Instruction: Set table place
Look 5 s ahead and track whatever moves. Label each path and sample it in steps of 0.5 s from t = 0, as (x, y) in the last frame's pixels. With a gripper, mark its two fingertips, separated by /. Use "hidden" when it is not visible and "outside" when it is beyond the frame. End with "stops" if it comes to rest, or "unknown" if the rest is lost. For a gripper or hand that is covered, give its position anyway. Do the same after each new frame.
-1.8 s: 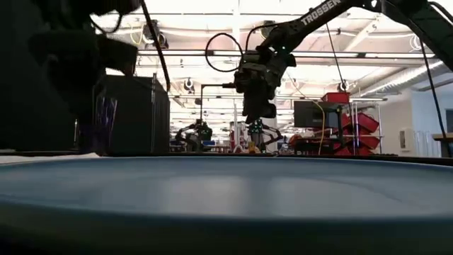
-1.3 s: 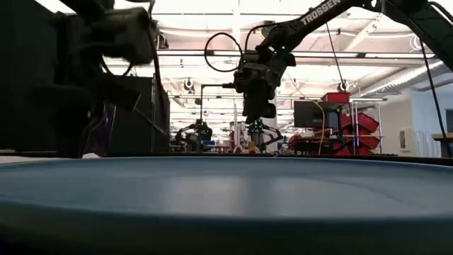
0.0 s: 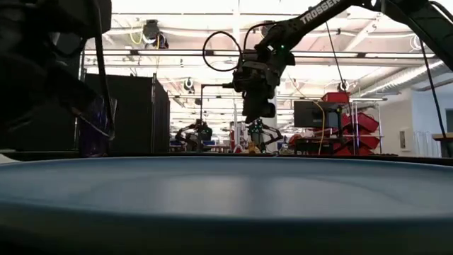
left gripper: outside outside (126, 57)/(129, 55) (147, 56)/(149, 54) (185, 71)/(188, 69) (205, 78)/(207, 76) (219, 90)/(222, 88) (235, 132)/(237, 130) (241, 136)/(244, 133) (235, 145)/(239, 143) (232, 149)/(236, 147)
right gripper: (245, 123)/(248, 124) (260, 111)/(263, 112) (270, 103)/(273, 103) (260, 109)/(263, 111) (265, 67)/(266, 73) (285, 45)/(285, 53) (303, 35)/(302, 44) (299, 39)/(298, 49) (297, 40)/(297, 48) (296, 31)/(294, 40) (295, 26)/(294, 36)

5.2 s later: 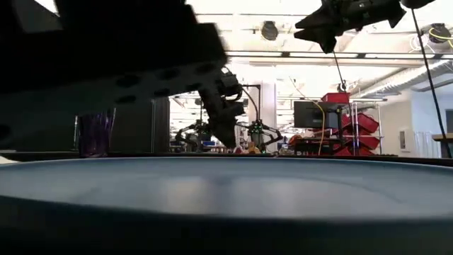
left gripper: (231, 150)/(235, 147) (221, 152)/(227, 149) (220, 155)/(226, 154) (219, 156)/(224, 154) (216, 155)/(220, 154) (213, 153)/(216, 153) (221, 151)/(223, 150) (227, 153)/(229, 152) (234, 154)/(236, 154) stops
right gripper: (294, 25)/(294, 35) (294, 25)/(294, 35) (294, 23)/(293, 32) (293, 21)/(292, 31) (293, 19)/(292, 29) stops

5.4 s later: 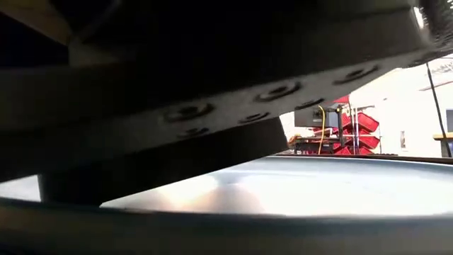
left gripper: (234, 155)/(236, 154) (231, 155)/(233, 154) (231, 155)/(234, 154) (231, 152)/(234, 150) (227, 145)/(230, 143) (226, 114)/(229, 113) (218, 98)/(221, 96) (200, 102)/(204, 100) (197, 114)/(199, 111) stops
right gripper: (293, 16)/(291, 26) (294, 14)/(292, 25) (294, 13)/(292, 25) (295, 13)/(292, 24) (291, 38)/(290, 48) (283, 89)/(284, 95) (271, 125)/(273, 129) (256, 147)/(261, 152) (249, 155)/(255, 156) (243, 157)/(249, 157) (245, 146)/(251, 146)

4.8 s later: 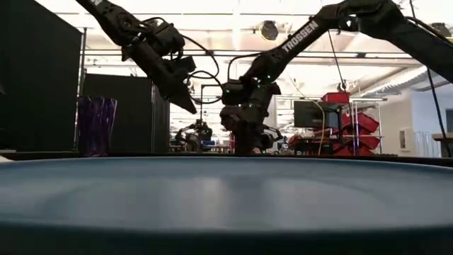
left gripper: (194, 114)/(197, 112) (194, 115)/(196, 113) (204, 111)/(206, 108) (230, 96)/(232, 94) (244, 110)/(246, 107) (249, 119)/(254, 115) (234, 134)/(239, 131) (227, 140)/(231, 137) (221, 147)/(226, 145) (215, 154)/(222, 153) (213, 157)/(219, 157)
right gripper: (237, 157)/(243, 157) (257, 129)/(261, 130) (277, 98)/(280, 99) (299, 61)/(300, 64) (299, 45)/(300, 49) (293, 42)/(295, 51) (292, 41)/(295, 52) stops

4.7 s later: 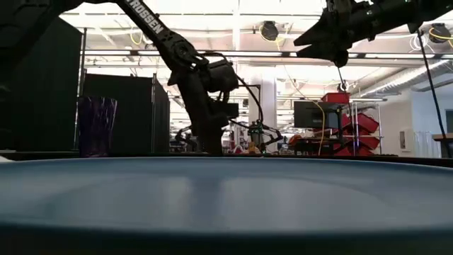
metal fork: hidden hidden hidden (205, 115) (148, 53) (85, 85) (21, 118) hidden hidden hidden hidden
left gripper: (213, 157)/(220, 157) (213, 157)/(217, 157) (211, 147)/(214, 146) (207, 121)/(210, 120) (154, 59)/(158, 58) (79, 86)/(83, 85) (4, 113)/(8, 112) outside outside outside outside
right gripper: (293, 43)/(296, 55) (293, 43)/(296, 55) (294, 43)/(296, 55) (295, 43)/(298, 55) (311, 28)/(312, 41) (316, 22)/(317, 30) (322, 16)/(323, 19) (324, 5)/(325, 7) stops

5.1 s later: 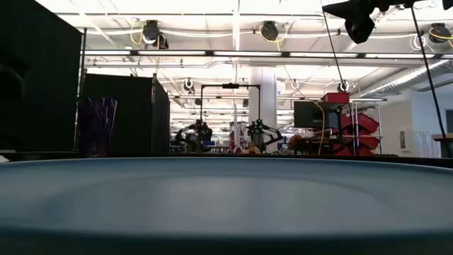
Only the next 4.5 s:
left gripper: outside outside outside outside outside (6, 136)/(25, 133) (4, 150)/(19, 148) (2, 161)/(10, 160) (1, 161)/(6, 160) (0, 161)/(4, 160)
right gripper: (322, 7)/(323, 10) (319, 12)/(319, 15) (319, 11)/(320, 14) (320, 9)/(321, 12) (321, 8)/(322, 11) (319, 11)/(320, 14) (318, 15)/(319, 18) stops

